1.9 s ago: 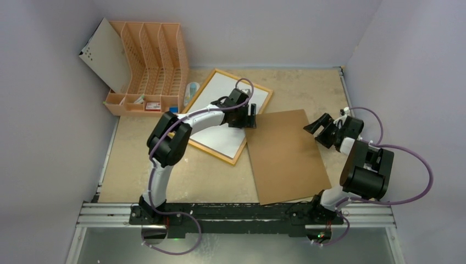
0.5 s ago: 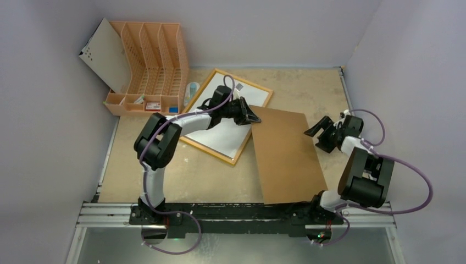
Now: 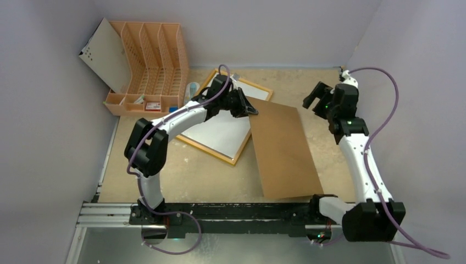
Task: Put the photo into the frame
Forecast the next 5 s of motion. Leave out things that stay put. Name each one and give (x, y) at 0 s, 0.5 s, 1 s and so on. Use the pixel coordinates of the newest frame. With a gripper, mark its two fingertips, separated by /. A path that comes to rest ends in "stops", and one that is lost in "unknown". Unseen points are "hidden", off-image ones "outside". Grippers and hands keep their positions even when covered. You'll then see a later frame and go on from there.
brown backing board: (283, 150) (282, 146) (281, 145) (280, 144) (281, 143) (284, 138) (293, 129) (297, 109) (287, 84) (276, 85) (263, 94)
robot's left gripper: (256, 113)/(257, 112) (253, 111)/(254, 111) (252, 110)/(254, 109) (252, 110)/(253, 109) (251, 109)/(252, 108) (253, 104)/(254, 103) (253, 102)/(262, 94) (247, 87)/(260, 79) (206, 91)/(224, 86) (189, 108)/(206, 107) (186, 101)/(203, 101)
robot's right gripper: (305, 100)/(322, 109) (242, 128)/(261, 127) (244, 149)/(259, 145) (250, 145)/(260, 142) (259, 139)/(260, 138) (264, 131)/(264, 131) (276, 122)/(276, 122) (292, 96)/(292, 96) (298, 59)/(298, 59) (290, 66)/(290, 66) (287, 72)/(287, 72)

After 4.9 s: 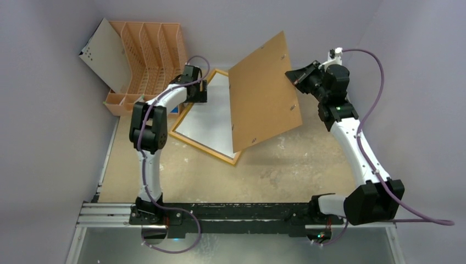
wooden picture frame: (224, 114) (232, 119) (240, 123) (245, 125) stops
brown backing board: (263, 94) (264, 96) (264, 100) (256, 116) (256, 115) (253, 112) (250, 116) (247, 119) (245, 121) stops
robot's left gripper: (187, 101)/(203, 101) (194, 105)/(203, 105) (205, 120)/(214, 118) (206, 119)/(216, 116) (211, 123)/(215, 121) (208, 120)/(216, 117) (201, 124)/(210, 121) (203, 126)/(209, 124) (204, 126)/(208, 124) (202, 126)/(208, 124) (197, 127)/(208, 122)
robot's right gripper: (287, 72)/(287, 72) (288, 71)/(288, 71) (287, 81)/(287, 81) (282, 96)/(282, 96) (283, 102)/(283, 102) (281, 101)/(281, 101) (279, 107)/(279, 107) (275, 110)/(275, 110) (273, 114)/(274, 116) (267, 109)/(271, 117) (270, 115)/(280, 127)

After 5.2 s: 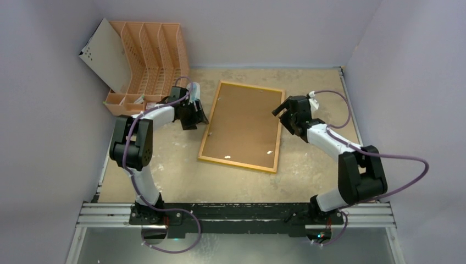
robot's left gripper: (197, 127)/(208, 122) (203, 128)/(207, 126) (207, 130)/(208, 130) (208, 134)/(209, 133) (208, 135)/(209, 134) (208, 135)/(209, 134) (208, 138)/(210, 137) (206, 130)/(212, 126) (211, 125)/(213, 124) stops
robot's right gripper: (274, 112)/(285, 124) (265, 115)/(275, 121) (228, 132)/(230, 133) (213, 140)/(216, 142) (209, 136)/(213, 139) (208, 136)/(213, 138) (219, 121)/(224, 124) (218, 99)/(224, 102) (214, 105)/(219, 107) stops

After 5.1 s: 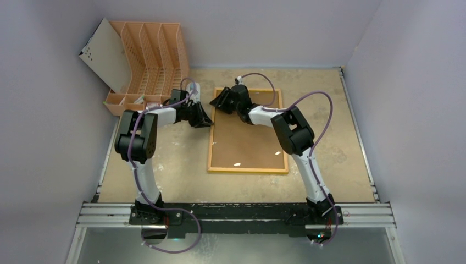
robot's right gripper: (212, 103)/(217, 106) (216, 103)/(220, 106) (215, 102)/(219, 105) (217, 104)/(220, 106) (215, 104)/(217, 107) (214, 104)/(216, 106) (216, 101)/(221, 104) (234, 110)/(240, 112) (230, 134)/(234, 134) (233, 153)/(235, 153) (237, 159)/(238, 158)

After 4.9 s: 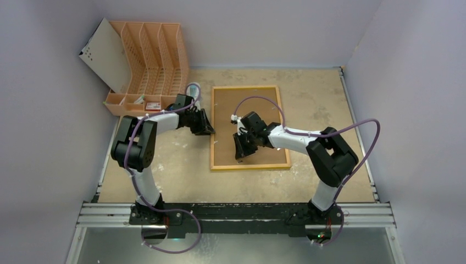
robot's right gripper: (236, 158)/(238, 158) (237, 162)/(239, 161) (238, 164)/(239, 163) (235, 165)/(237, 165) (250, 148)/(255, 148) (263, 148)/(268, 149) (269, 150)/(273, 151) (276, 150)/(280, 151) (277, 150)/(281, 151) (274, 147)/(278, 148) (274, 152)/(277, 153)

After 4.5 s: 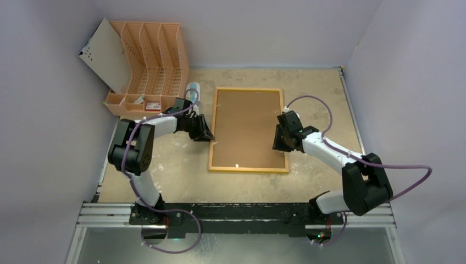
robot's left gripper: (209, 140)/(213, 138) (209, 140)/(213, 138) (209, 140)/(213, 138) (209, 140)/(213, 138) (205, 139)/(211, 137) (230, 137)/(238, 137) (254, 142)/(259, 143) (259, 149)/(263, 150) stops
robot's right gripper: (274, 147)/(278, 148) (275, 152)/(277, 153) (279, 151)/(281, 151) (282, 146)/(284, 147) (281, 140)/(292, 143) (277, 153)/(288, 156) (271, 154)/(279, 156) (275, 149)/(281, 150) (273, 153)/(279, 154) stops

